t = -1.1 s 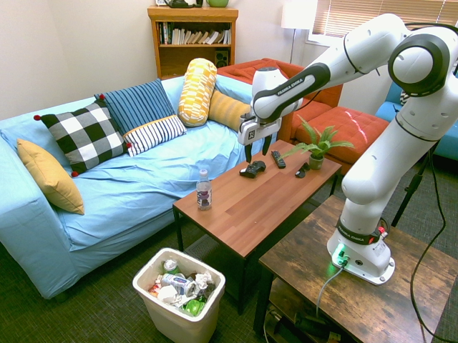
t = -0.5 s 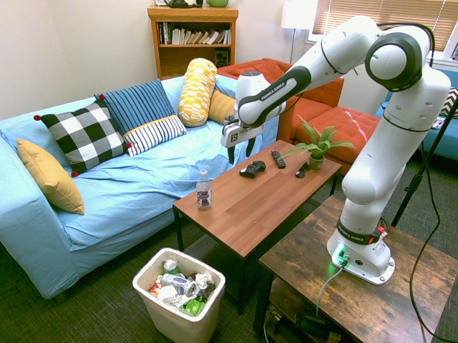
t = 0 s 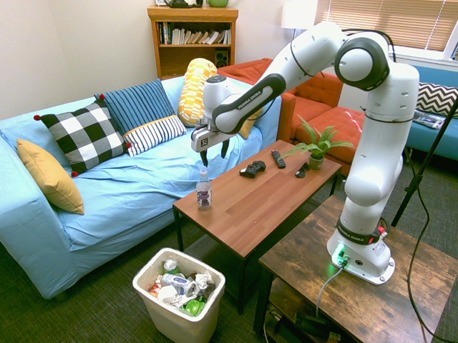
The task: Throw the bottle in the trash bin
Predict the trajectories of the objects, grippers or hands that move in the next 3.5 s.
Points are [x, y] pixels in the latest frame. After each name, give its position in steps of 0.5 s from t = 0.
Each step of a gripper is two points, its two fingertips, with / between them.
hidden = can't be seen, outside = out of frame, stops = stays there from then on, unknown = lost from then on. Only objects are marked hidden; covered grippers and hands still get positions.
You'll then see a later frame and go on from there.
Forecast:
clear plastic water bottle: [204, 191] [204, 191] [204, 191] [204, 190] [204, 188] [203, 187] [182, 206] [175, 240]
robot gripper: [206, 166]/[223, 158] [196, 174]/[213, 166] [195, 180]/[212, 172] [195, 180]/[211, 173] [196, 179]/[208, 173] [197, 177]/[206, 172] [178, 194]/[188, 188] [171, 231]/[179, 223]

